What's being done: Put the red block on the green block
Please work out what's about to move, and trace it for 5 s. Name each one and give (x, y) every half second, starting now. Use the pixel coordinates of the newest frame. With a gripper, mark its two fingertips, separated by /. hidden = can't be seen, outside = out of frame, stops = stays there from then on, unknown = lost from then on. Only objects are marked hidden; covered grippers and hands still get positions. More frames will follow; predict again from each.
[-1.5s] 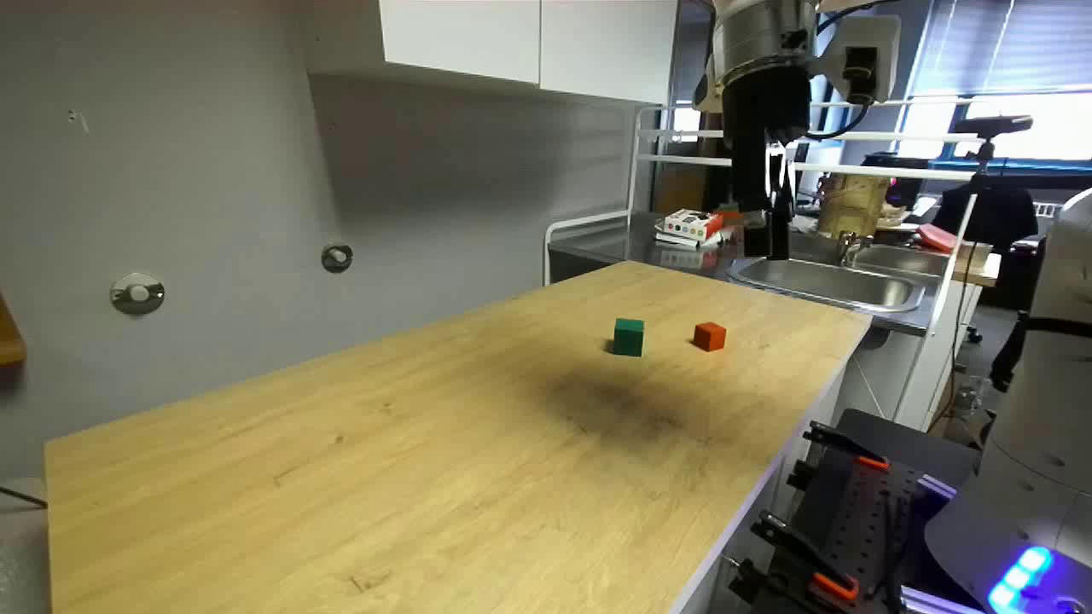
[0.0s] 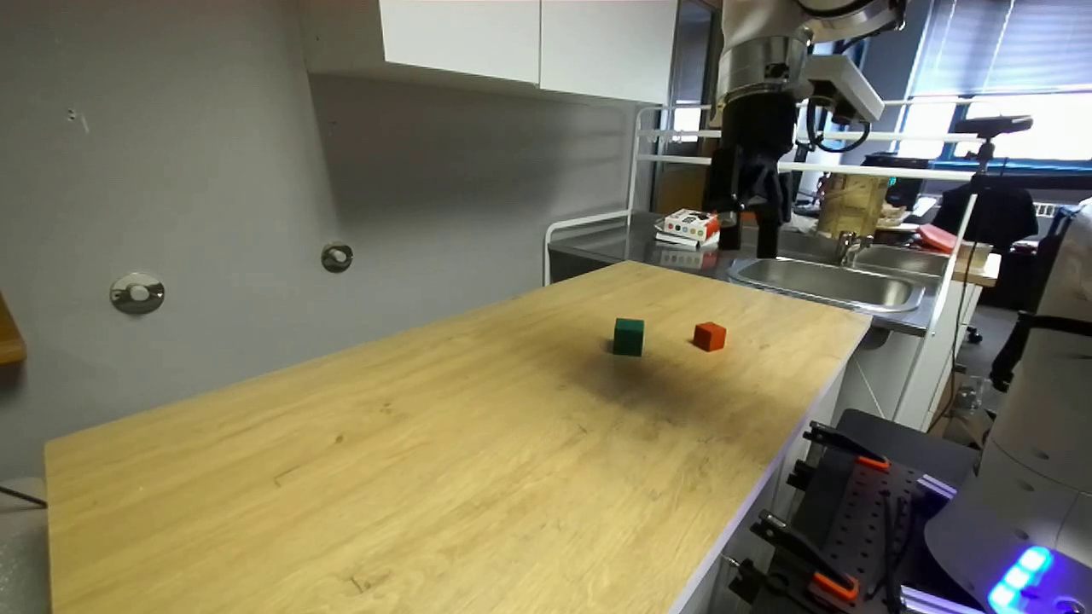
red block: (710, 336) (710, 336) (710, 336) (710, 336) (710, 336) (707, 333) (690, 316) (658, 276) (631, 261) (614, 279) (617, 302)
gripper: (764, 257)/(730, 250) (755, 268)/(711, 259) (732, 296)/(686, 291) (730, 321)/(685, 320) (728, 338)/(688, 339) (721, 337)/(700, 337) (699, 321)/(679, 322) (668, 272)/(649, 273) (634, 258)/(615, 259) (619, 279)/(601, 281) (626, 302)/(607, 306)

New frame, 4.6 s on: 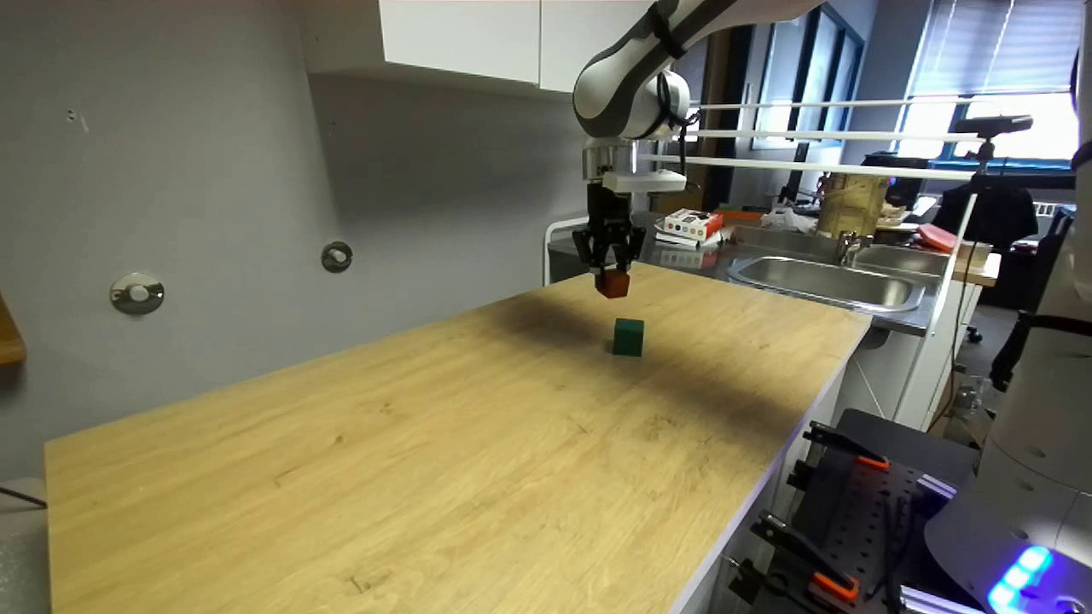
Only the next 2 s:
red block: (611, 283) (619, 307) (625, 314) stops
gripper: (620, 284)/(602, 287) (627, 306)/(609, 310) (634, 313)/(615, 317) (643, 314)/(615, 320) (651, 313)/(612, 322)

